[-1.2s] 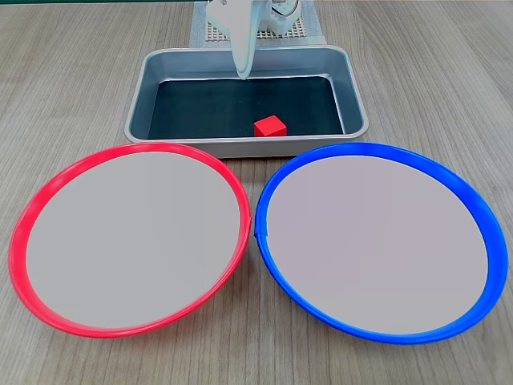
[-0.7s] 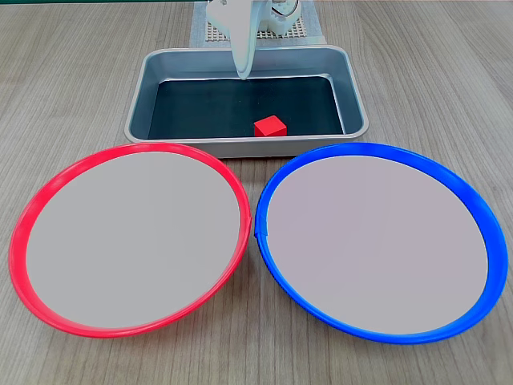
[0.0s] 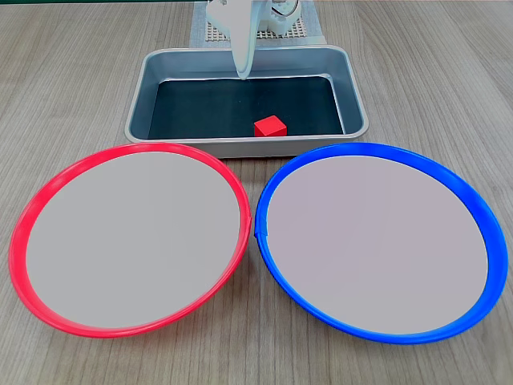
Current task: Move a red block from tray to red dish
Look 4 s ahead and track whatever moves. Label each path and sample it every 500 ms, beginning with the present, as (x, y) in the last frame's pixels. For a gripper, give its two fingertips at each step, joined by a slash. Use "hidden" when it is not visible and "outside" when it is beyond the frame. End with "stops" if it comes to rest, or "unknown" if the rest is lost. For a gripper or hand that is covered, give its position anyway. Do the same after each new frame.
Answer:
red block: (270, 130) (270, 130) (270, 130) (258, 124) (204, 198) (150, 273) stops
white robot gripper: (242, 76)/(244, 79) (221, 67)/(224, 69) (248, 121)/(288, 136) (248, 120)/(273, 134) (191, 167)/(213, 182) (134, 215)/(152, 230) (168, 169)/(181, 180) (202, 122)/(209, 129) (236, 76)/(238, 79)

